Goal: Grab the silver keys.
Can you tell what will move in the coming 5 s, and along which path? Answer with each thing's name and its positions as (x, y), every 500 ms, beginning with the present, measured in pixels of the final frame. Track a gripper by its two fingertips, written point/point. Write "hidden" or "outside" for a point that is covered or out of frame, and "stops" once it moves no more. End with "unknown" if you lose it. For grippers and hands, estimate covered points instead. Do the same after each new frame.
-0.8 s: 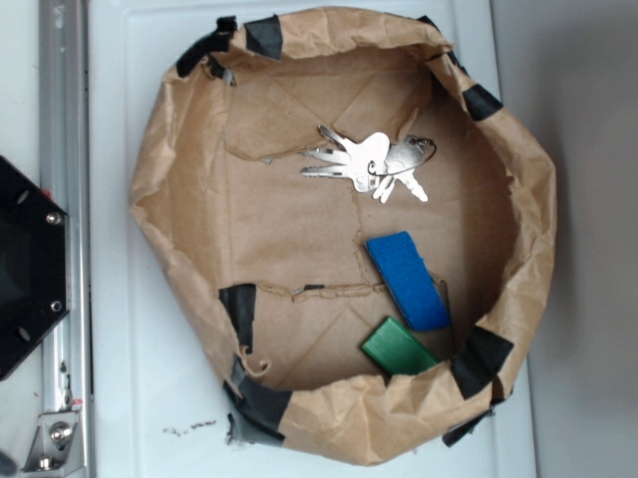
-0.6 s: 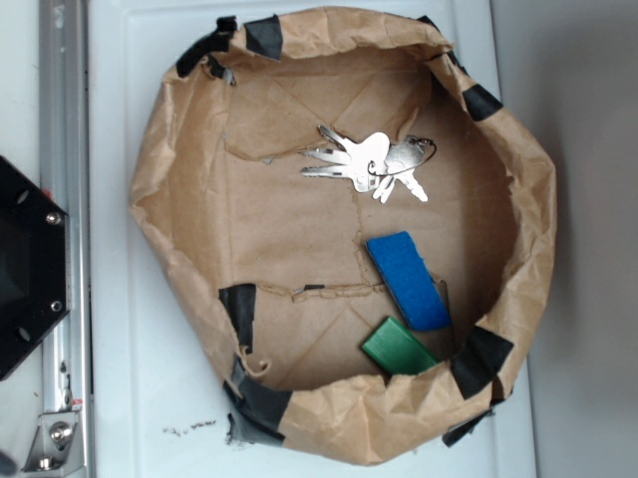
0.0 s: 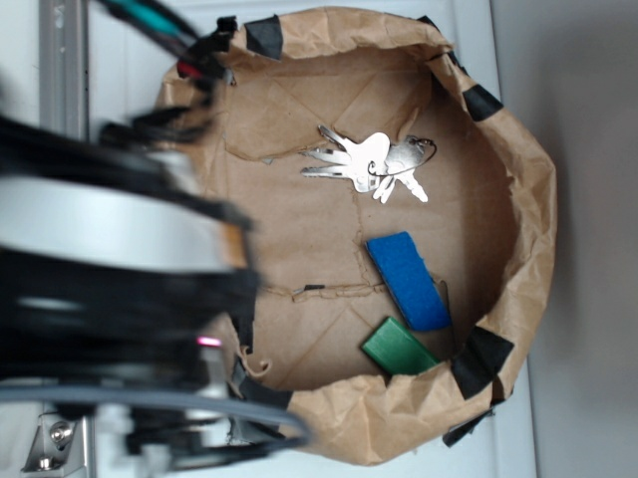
robot's right gripper: (127, 217)/(144, 358) (312, 204)/(338, 320) (335, 155)/(364, 252) (338, 146)/(371, 234) (339, 149)/(376, 235) (339, 149)/(376, 235) (339, 149)/(376, 235) (345, 131)/(380, 215) (357, 132)/(394, 211) (368, 138)/(407, 215) (385, 144)/(424, 218)

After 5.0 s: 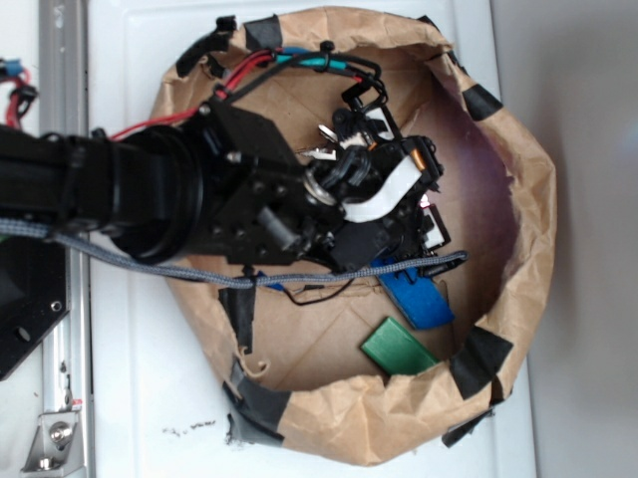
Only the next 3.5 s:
silver keys: (371, 164) (370, 164) (369, 164) (364, 165) (356, 167) hidden hidden hidden
blue sponge: (408, 281) (407, 283) (407, 284) (406, 284) (401, 288) stops
robot's right gripper: (385, 144)/(424, 218) (394, 158)/(420, 207) (400, 169)/(411, 192) (398, 170)/(408, 190) (361, 174)/(371, 195) (279, 187)/(283, 214) (311, 206)/(318, 232) (332, 209)/(340, 236)

